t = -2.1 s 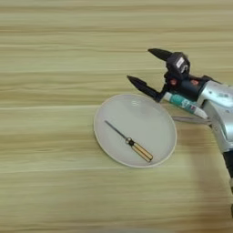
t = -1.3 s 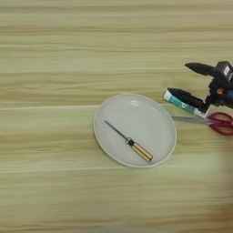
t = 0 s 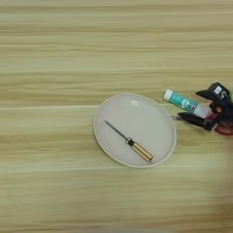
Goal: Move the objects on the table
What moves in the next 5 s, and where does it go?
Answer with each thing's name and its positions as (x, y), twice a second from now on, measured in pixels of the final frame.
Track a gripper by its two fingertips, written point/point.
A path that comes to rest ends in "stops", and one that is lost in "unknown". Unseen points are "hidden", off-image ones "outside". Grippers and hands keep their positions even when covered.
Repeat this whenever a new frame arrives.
teal and white glue stick: (186, 104) (186, 104) (185, 104) (186, 98) (155, 71) (137, 92) (133, 111) (132, 120) (131, 124) stops
black robot gripper: (178, 114)/(196, 93) (181, 113)/(193, 99) (182, 112)/(192, 102) (183, 106)/(192, 97) (153, 82)/(161, 69) (137, 102)/(143, 89) (133, 120)/(139, 107) (133, 130)/(138, 116) (132, 135)/(137, 119) (132, 131)/(138, 110) (136, 116)/(145, 88)

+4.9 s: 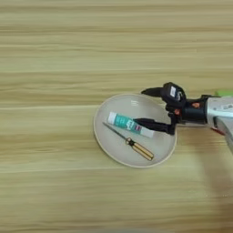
green rectangular block: (228, 96) hidden (228, 96) (228, 96) (228, 96) (228, 96) (227, 95) (225, 93) (222, 88) (221, 88) (220, 88)
black robot gripper: (133, 120)/(141, 92) (150, 100)/(163, 72) (174, 92)/(192, 69) (192, 91)/(214, 73) (204, 89)/(228, 75) (218, 85)/(231, 75) (225, 84)/(231, 78) (217, 91)/(231, 82) (207, 94)/(231, 83) (202, 94)/(231, 83) (198, 93)/(230, 83)

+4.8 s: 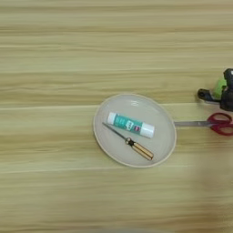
green rectangular block: (220, 88) (219, 88) (217, 87) (215, 86) (213, 84) (212, 83) (212, 82) hidden hidden hidden (202, 80)
black robot gripper: (199, 94)/(231, 83) (198, 92)/(230, 83) (192, 92)/(224, 83) (185, 91)/(218, 82) (180, 91)/(212, 81) (175, 92)/(207, 81) (172, 87)/(205, 76) (174, 78)/(207, 70) (174, 80)/(208, 72) (175, 81)/(208, 74) (169, 85)/(202, 76)

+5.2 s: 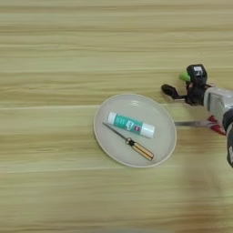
green rectangular block: (193, 79) (189, 76) stops
black robot gripper: (162, 87)/(194, 77) (157, 87)/(187, 75) (148, 72)/(170, 61) (163, 79)/(179, 61) (177, 85)/(189, 62) (200, 114)/(211, 91) (209, 134)/(222, 113) (209, 136)/(222, 115) (203, 131)/(214, 106) (197, 125)/(206, 98) (192, 135)/(198, 110)

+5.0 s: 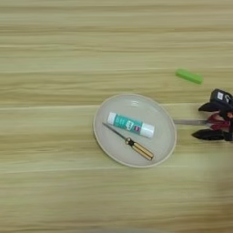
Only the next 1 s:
black robot gripper: (192, 135)/(198, 110) (191, 133)/(196, 112) (193, 130)/(196, 116)

